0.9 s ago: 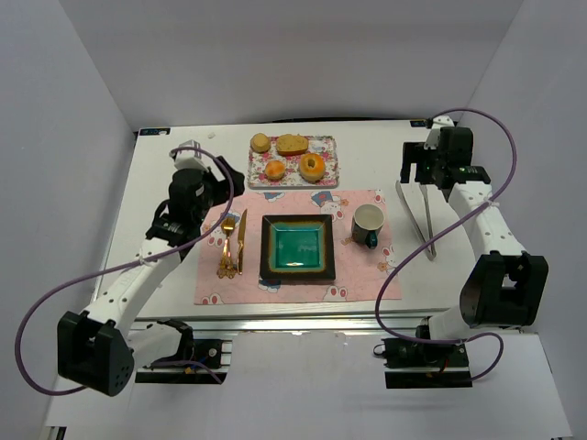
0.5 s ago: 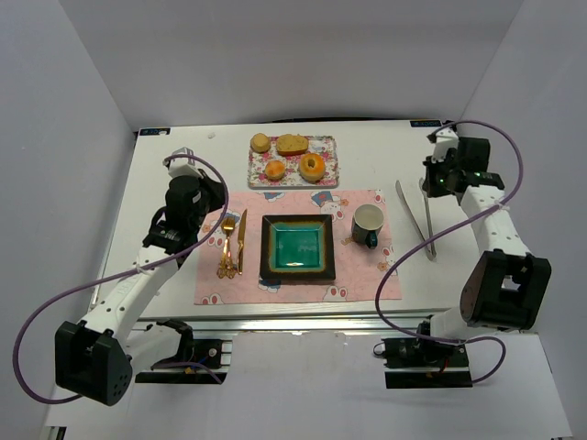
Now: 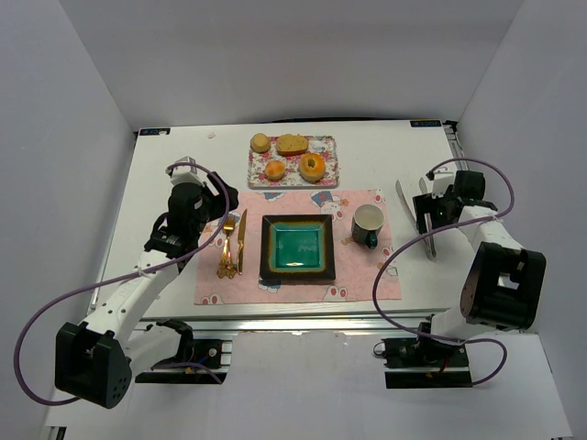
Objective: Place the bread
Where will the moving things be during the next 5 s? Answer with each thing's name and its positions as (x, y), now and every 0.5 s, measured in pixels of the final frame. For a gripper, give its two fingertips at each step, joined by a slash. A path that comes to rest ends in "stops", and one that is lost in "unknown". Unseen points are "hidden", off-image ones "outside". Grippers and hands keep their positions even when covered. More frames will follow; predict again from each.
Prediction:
metal tongs: (419, 218) (419, 218) (420, 207) (365, 157) (330, 166) (310, 172) (304, 173) stops
robot's left gripper: (213, 199)/(235, 190) (213, 203)/(235, 193) (211, 203)/(233, 193) (211, 203)/(233, 193) (206, 204)/(229, 194) stops
robot's right gripper: (418, 226)/(445, 221) (414, 233)/(435, 229) (421, 228)/(423, 227) (385, 165)/(391, 160) (341, 171)/(346, 164) (313, 183)/(318, 171) (311, 178)/(315, 165) (309, 179)/(313, 165) (313, 182)/(316, 168) (315, 180)/(317, 174) (318, 183)/(319, 178)

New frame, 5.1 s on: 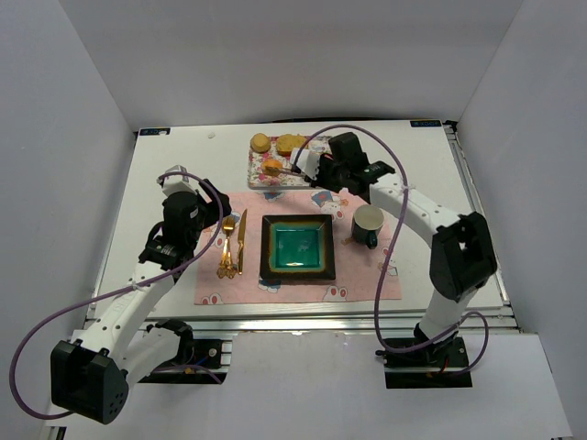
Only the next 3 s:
small round orange bread roll: (271, 167) (283, 210) (294, 239) (295, 242) stops
metal tongs: (304, 174) (314, 214) (325, 239) (327, 240) (344, 214) (383, 178) (423, 209)
robot's left gripper: (203, 206)/(226, 196) (202, 204)/(225, 193) (203, 204)/(225, 193) (203, 205)/(225, 195) (204, 205)/(226, 195) (219, 200)/(219, 200) (216, 202)/(223, 199)
robot's right gripper: (319, 181)/(321, 176) (339, 218)/(340, 212) (350, 243)/(350, 237) (350, 247)/(351, 235) (350, 240)/(351, 233) (410, 177)/(413, 176) (422, 222)/(428, 222)

